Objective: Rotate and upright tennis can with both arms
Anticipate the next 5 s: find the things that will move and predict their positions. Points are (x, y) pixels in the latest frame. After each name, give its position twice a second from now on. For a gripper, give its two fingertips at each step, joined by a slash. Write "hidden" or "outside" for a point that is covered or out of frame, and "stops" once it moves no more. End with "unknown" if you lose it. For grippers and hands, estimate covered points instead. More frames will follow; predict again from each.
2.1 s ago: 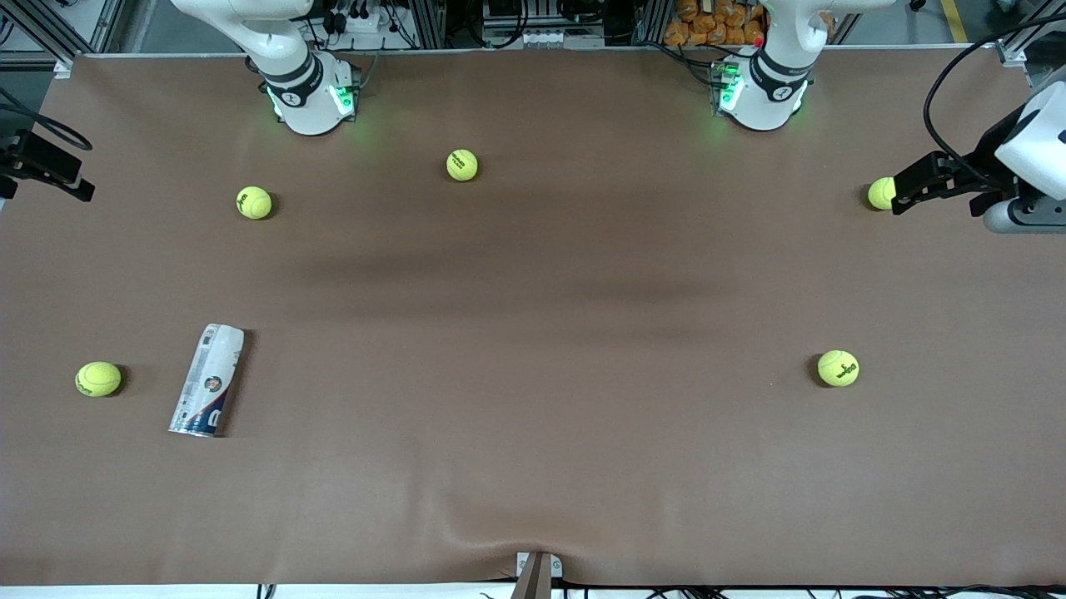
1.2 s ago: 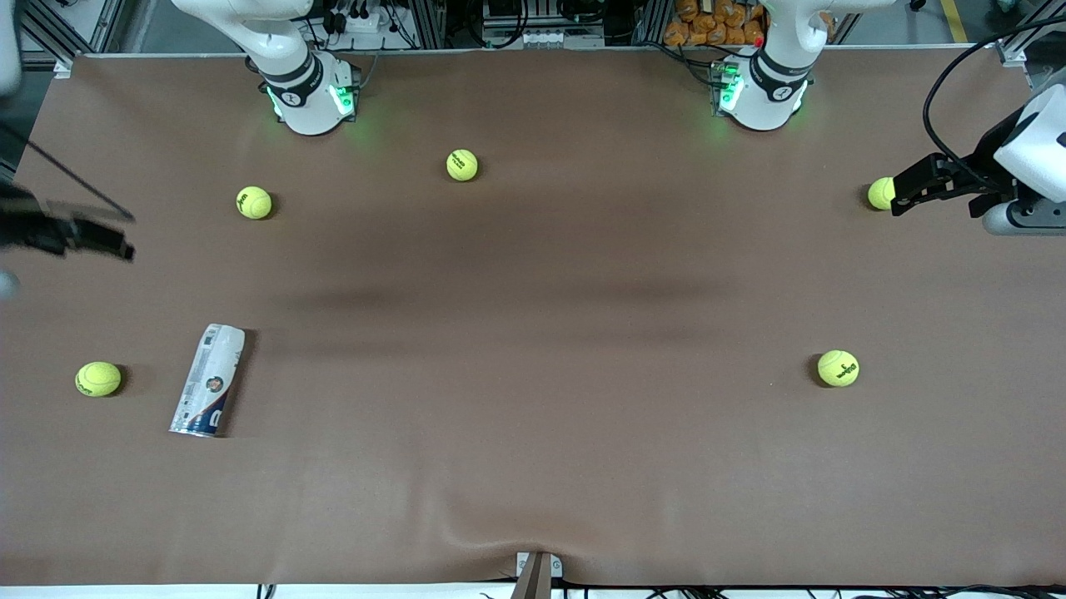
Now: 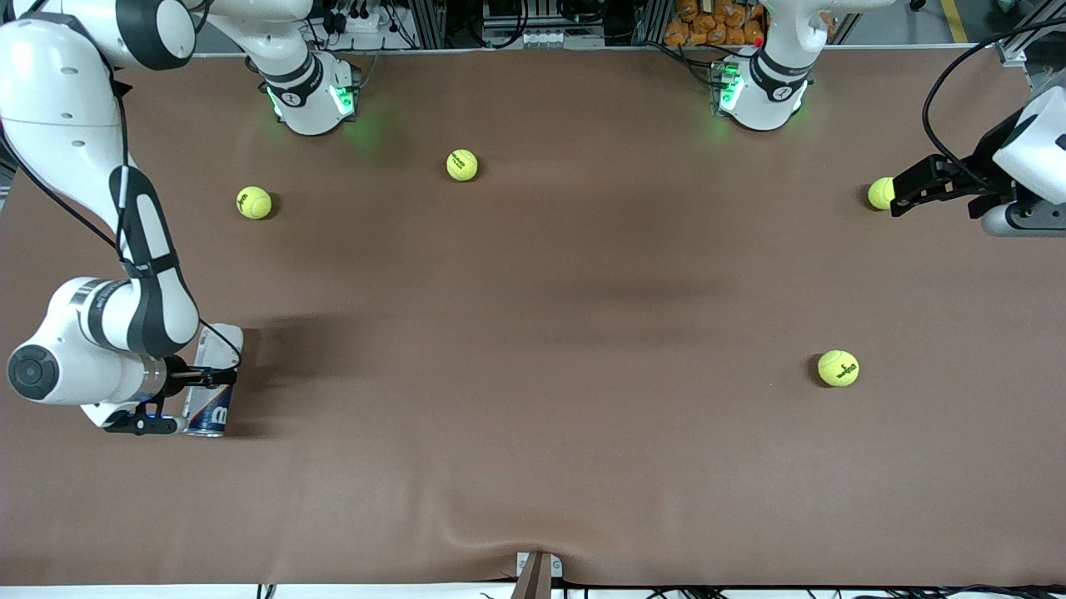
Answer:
white and blue tennis ball can: (211, 379) (216, 381) (220, 384) (283, 398) (402, 380) (479, 346) (487, 342) (493, 337) stops
robot's left gripper: (895, 211)/(967, 212) (894, 211)/(966, 212) (890, 211)/(962, 211) (893, 211)/(965, 211) (886, 210)/(958, 211) (886, 210)/(958, 211) (886, 210)/(958, 211) (886, 210)/(958, 211) (854, 211)/(920, 216) (771, 253)/(817, 264) (716, 280)/(747, 296)
robot's right gripper: (187, 376)/(230, 377) (195, 378)/(237, 374) (208, 382)/(240, 374) (263, 403)/(295, 384) (393, 395)/(408, 359) (489, 362)/(483, 327) (487, 359)/(485, 321) (493, 361)/(490, 320) (467, 345)/(474, 298) (311, 358)/(351, 316) (123, 300)/(190, 278)

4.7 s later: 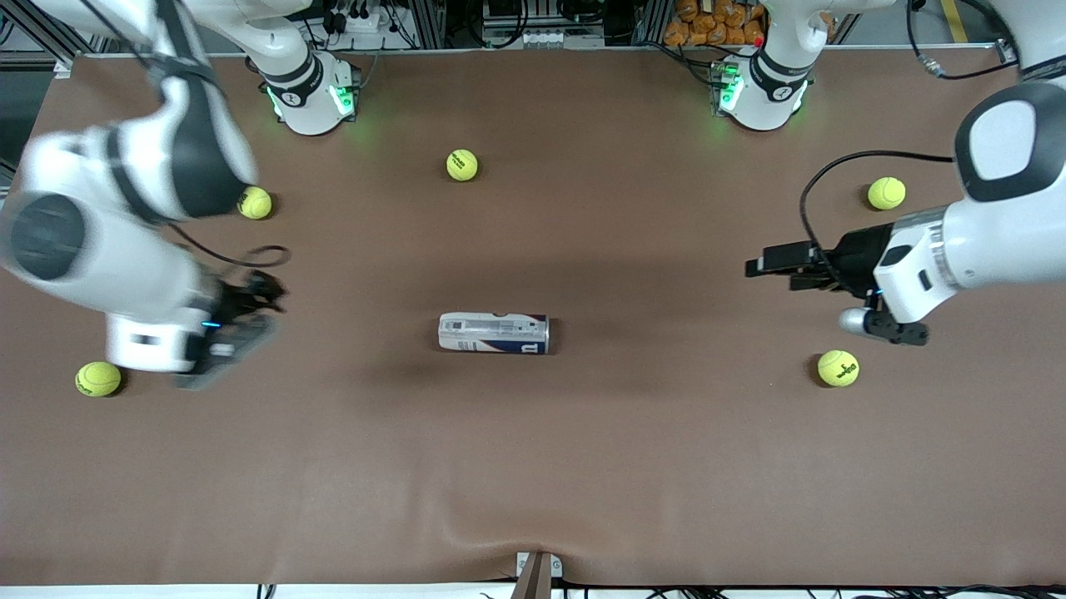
robot's left gripper: (748, 271)/(788, 283) (694, 291)/(715, 309) (642, 305)/(649, 322) (605, 308)/(610, 322) (578, 309)/(584, 318) (553, 317)/(560, 325) (543, 331)/(551, 339) (525, 325)/(533, 332) (525, 331)/(526, 332) (521, 339)/(521, 339) (507, 327)/(508, 327)
robot's right gripper: (223, 345)/(275, 308) (73, 260)/(144, 247) (36, 200)/(108, 199) (24, 181)/(94, 186) stops

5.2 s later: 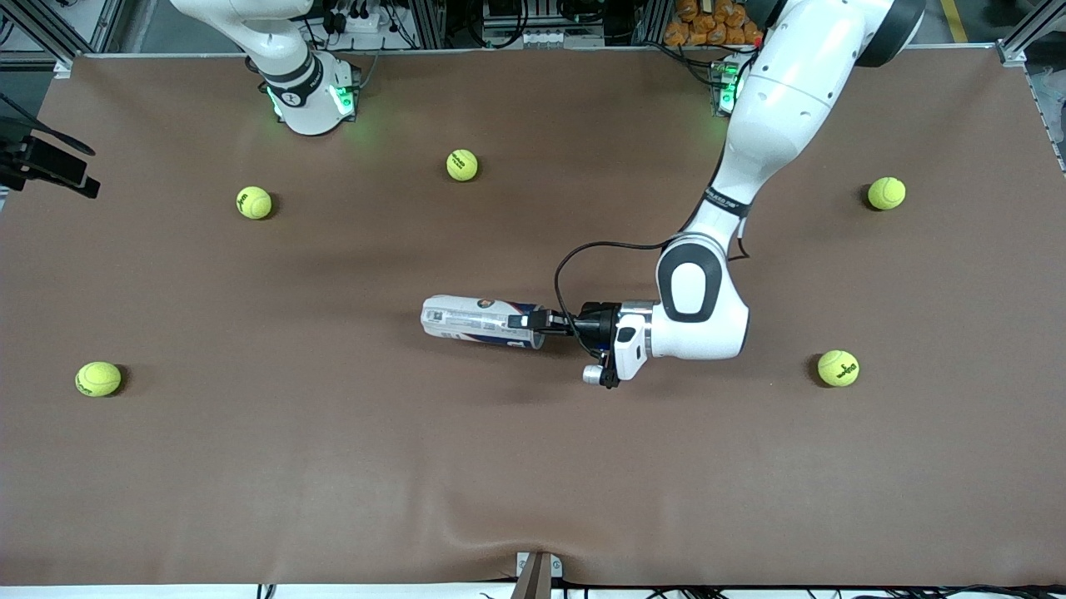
white and blue tennis ball can: (483, 321) (522, 308) (550, 294) (542, 272) (538, 266) stops
robot's left gripper: (510, 322)/(510, 322) (533, 310)/(534, 310) (552, 294)/(553, 294) (536, 260)/(537, 260) (527, 240)/(528, 239) (524, 259)/(525, 258) (522, 261)/(523, 261) (514, 264)/(531, 257) (499, 266)/(537, 250) (483, 259)/(531, 241) (534, 281)/(586, 263)

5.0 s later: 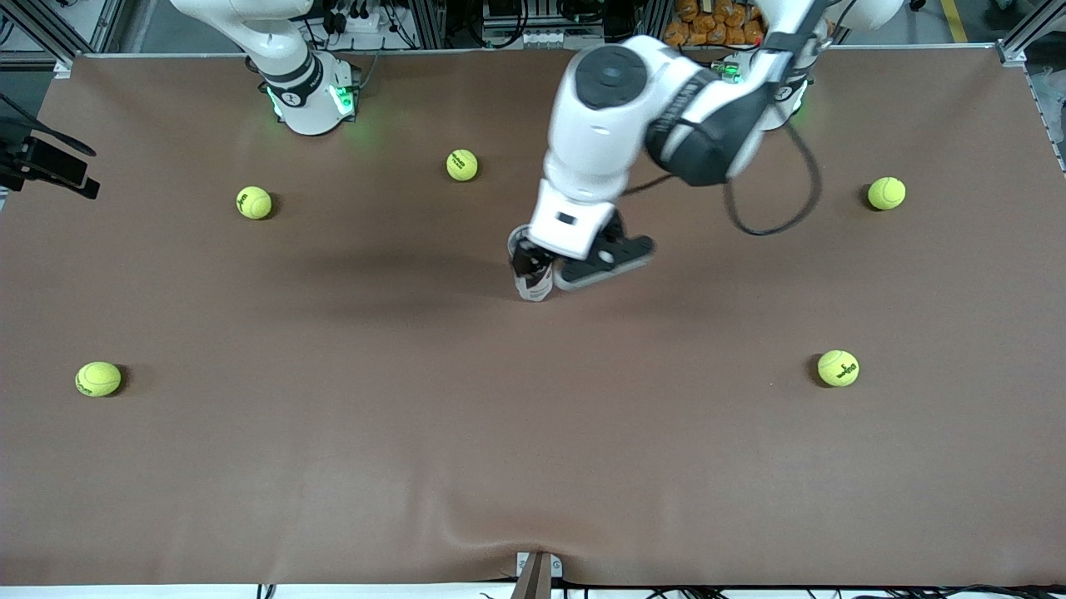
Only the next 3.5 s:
robot's left gripper: (536, 282)/(589, 264) (603, 316)/(657, 299) (677, 328)/(732, 315) (751, 290)/(814, 279) (810, 166)/(884, 151) (907, 205)/(983, 198) (956, 215)/(1033, 209) (950, 217)/(1024, 211)

